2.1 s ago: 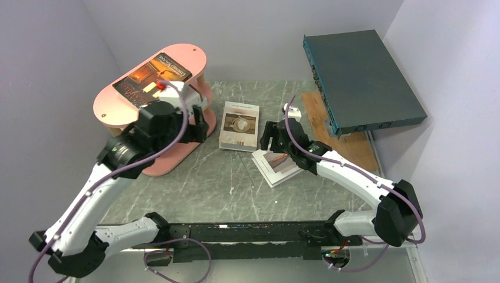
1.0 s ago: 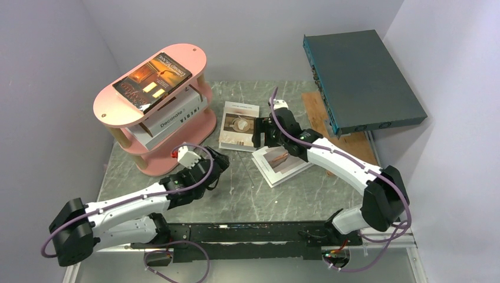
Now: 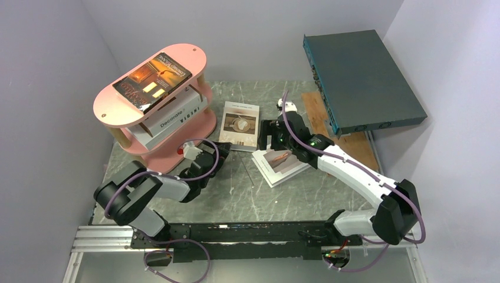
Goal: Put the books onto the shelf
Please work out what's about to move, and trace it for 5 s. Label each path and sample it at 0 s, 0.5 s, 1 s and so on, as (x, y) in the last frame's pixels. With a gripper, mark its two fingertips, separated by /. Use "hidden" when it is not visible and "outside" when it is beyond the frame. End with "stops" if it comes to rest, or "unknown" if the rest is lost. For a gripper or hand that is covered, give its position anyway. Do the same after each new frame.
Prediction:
book with coffee cup cover: (240, 126) (240, 126) (241, 125) (244, 125) (247, 128) (241, 121) (237, 100) (225, 94) (222, 92) (223, 108) (225, 126)
robot's left gripper: (221, 156)/(230, 143) (224, 152)/(230, 138) (229, 147)/(232, 139) (228, 142)/(231, 136) (221, 136)/(226, 132) (218, 129)/(224, 126) (204, 111)/(209, 109) (189, 109)/(193, 107) (187, 109)/(191, 107) (184, 111)/(191, 107) (139, 109)/(148, 105)
robot's right gripper: (259, 141)/(279, 139) (262, 142)/(282, 140) (263, 143)/(284, 141) (264, 145)/(284, 144) (264, 143)/(285, 142) (266, 119)/(290, 121) (267, 107)/(287, 109) (249, 110)/(256, 113) (240, 107)/(241, 108) (241, 105)/(240, 106) (239, 113)/(243, 115)

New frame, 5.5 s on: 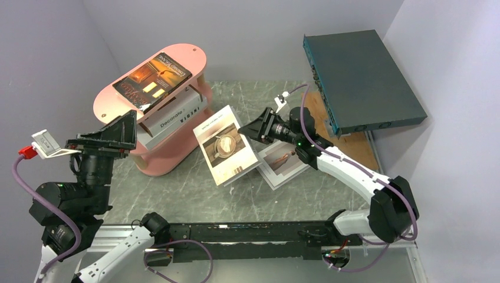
book with coffee cup cover: (227, 145) (215, 144) (205, 138) (196, 136) (190, 138) (191, 142) (191, 142) (191, 142) (189, 141) (184, 140) (183, 140)
robot's left gripper: (121, 116)/(133, 109) (121, 117)/(135, 109) (117, 120)/(131, 113) (104, 126)/(117, 118) (103, 129)/(116, 122) (112, 124)/(126, 116) (115, 122)/(130, 115) (117, 122)/(131, 115) stops
robot's right gripper: (239, 130)/(244, 133) (228, 134)/(232, 140) (217, 122)/(222, 129) (204, 123)/(209, 130) (201, 123)/(208, 133) (200, 133)/(212, 146) (204, 137)/(216, 150) (207, 147)/(212, 152) (197, 149)/(200, 151) (182, 149)/(184, 151) (186, 150)/(190, 153)

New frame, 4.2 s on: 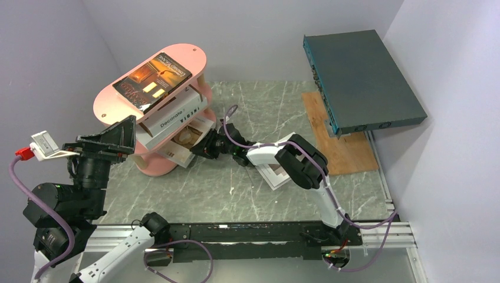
robot's left gripper: (119, 122)/(133, 115) (119, 122)/(133, 115) (120, 122)/(134, 115) (120, 122)/(134, 115) (120, 122)/(134, 115) (120, 124)/(134, 116) (132, 119)/(149, 112) (146, 116)/(166, 111) (207, 137)/(225, 135) (246, 165)/(258, 158) (259, 167)/(269, 158)
robot's right gripper: (191, 150)/(193, 152) (180, 151)/(182, 153) (199, 141)/(203, 144) (193, 144)/(198, 147) (180, 149)/(185, 152) (183, 154)/(188, 156) (211, 129)/(218, 132) (217, 133)/(226, 135) (254, 146)/(275, 143) (283, 149)/(306, 149) (290, 147)/(314, 149)

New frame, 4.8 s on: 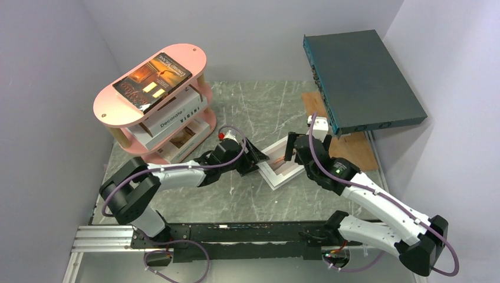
white Style book with figure photo: (284, 160) (285, 160) (286, 159) (283, 157) (261, 157) (240, 160) (238, 160) (238, 159) (239, 158) (241, 160) (239, 164)
robot's left gripper: (257, 167)/(268, 158) (260, 170)/(270, 161) (266, 167)/(271, 162) (263, 163)/(263, 163) (237, 164)/(237, 164) (213, 167)/(213, 167) (213, 169)/(213, 169) (212, 168)/(212, 168) (211, 166)/(211, 166) (209, 161)/(209, 161) (208, 159)/(208, 159)
robot's right gripper: (290, 147)/(313, 148) (289, 149)/(313, 150) (288, 149)/(312, 150) (286, 150)/(309, 151) (266, 149)/(287, 138) (244, 152)/(257, 133) (245, 137)/(249, 114) (240, 149)/(238, 130) (238, 156)/(235, 140) (238, 159)/(236, 147) (233, 161)/(232, 154)

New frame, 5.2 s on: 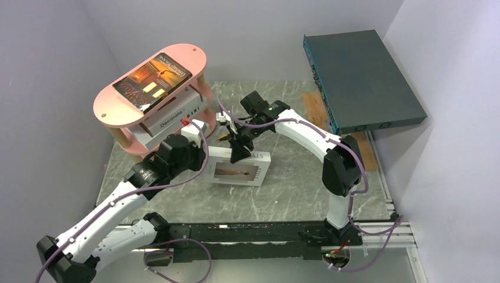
white Style book with figure photo: (237, 167) (235, 163) (227, 163) (215, 163) (206, 159) (199, 153) (196, 145) (195, 133) (193, 130) (190, 131) (189, 137)
robot's left gripper: (205, 155)/(205, 155) (176, 122)/(184, 125) (162, 120)/(171, 122) (162, 119)/(171, 120) (156, 119)/(166, 120) (155, 119)/(165, 120) (154, 119)/(164, 120) (153, 120)/(164, 121) stops
robot's right gripper: (231, 162)/(230, 154) (232, 155)/(234, 148) (229, 148)/(234, 146) (222, 144)/(226, 148) (217, 143)/(221, 149) (211, 137)/(214, 143) (210, 132)/(212, 138) (210, 118)/(213, 124) (205, 118)/(209, 124) (202, 118)/(206, 124) (200, 129)/(206, 137)

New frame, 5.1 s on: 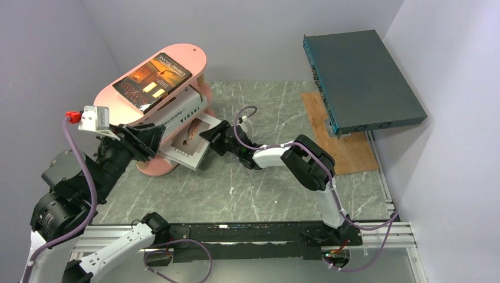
white Style book with figure photo: (190, 140) (190, 140) (188, 141) (187, 141) (185, 141) (184, 141) (182, 140) (179, 139) (179, 139) (182, 140) (183, 141)
robot's left gripper: (154, 124)/(164, 125) (161, 121)/(171, 122) (163, 120)/(173, 122) (162, 121)/(172, 122) (162, 122)/(172, 123) (162, 122)/(172, 123) (162, 122)/(172, 123) (162, 122)/(172, 123) (159, 123)/(169, 124) (157, 124)/(167, 125) (155, 124)/(165, 125)
robot's right gripper: (201, 134)/(209, 143) (198, 136)/(206, 146) (193, 139)/(201, 149) (185, 138)/(195, 150) (192, 142)/(203, 154) (195, 146)/(205, 155) (188, 150)/(193, 154) (181, 146)/(185, 149) (179, 144)/(183, 147) (185, 149)/(189, 152) (190, 147)/(194, 150)

